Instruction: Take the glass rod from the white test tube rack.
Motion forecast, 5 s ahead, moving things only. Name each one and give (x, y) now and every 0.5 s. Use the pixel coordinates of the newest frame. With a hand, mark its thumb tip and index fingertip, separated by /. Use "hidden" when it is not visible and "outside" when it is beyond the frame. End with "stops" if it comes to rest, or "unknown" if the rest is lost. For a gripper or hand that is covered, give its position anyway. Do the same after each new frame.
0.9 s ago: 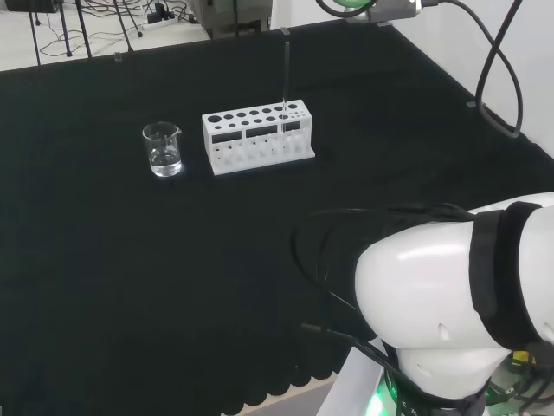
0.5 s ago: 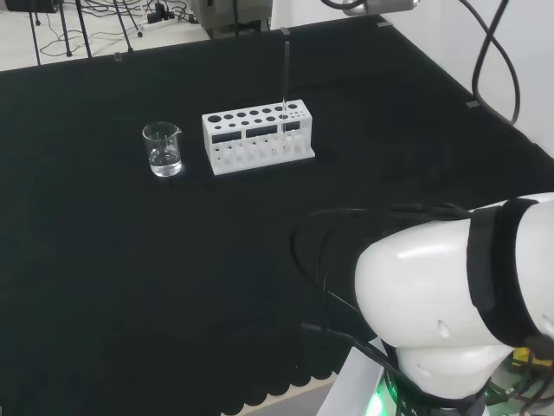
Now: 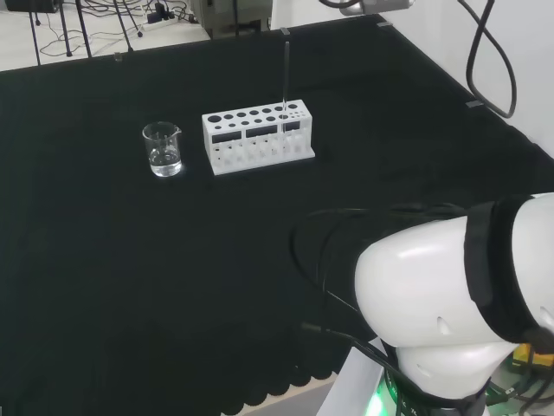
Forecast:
five-fingered robot hand: outside outside outside outside outside outside outside (276, 27)/(330, 31) (287, 29)/(338, 38) (289, 34)/(338, 40) (289, 40)/(331, 44)

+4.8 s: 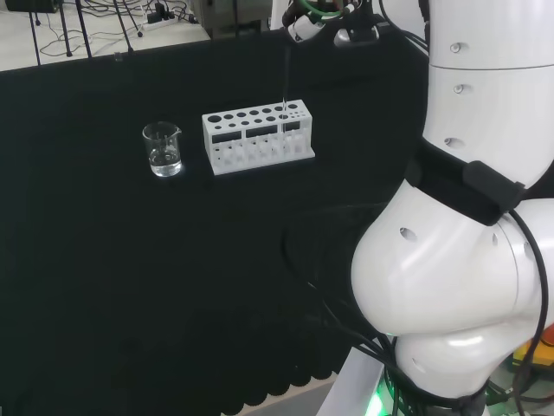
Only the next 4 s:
clear glass rod: (285, 97) (285, 97) (285, 97) (285, 97) (285, 97) (286, 96) (286, 84) (287, 62) (287, 38)
five-fingered robot hand: (290, 36)/(338, 41) (288, 45)/(320, 50) (286, 52)/(309, 57) (285, 56)/(304, 60) (285, 56)/(299, 61) (285, 54)/(294, 58) (285, 40)/(293, 43) (286, 17)/(295, 21) outside

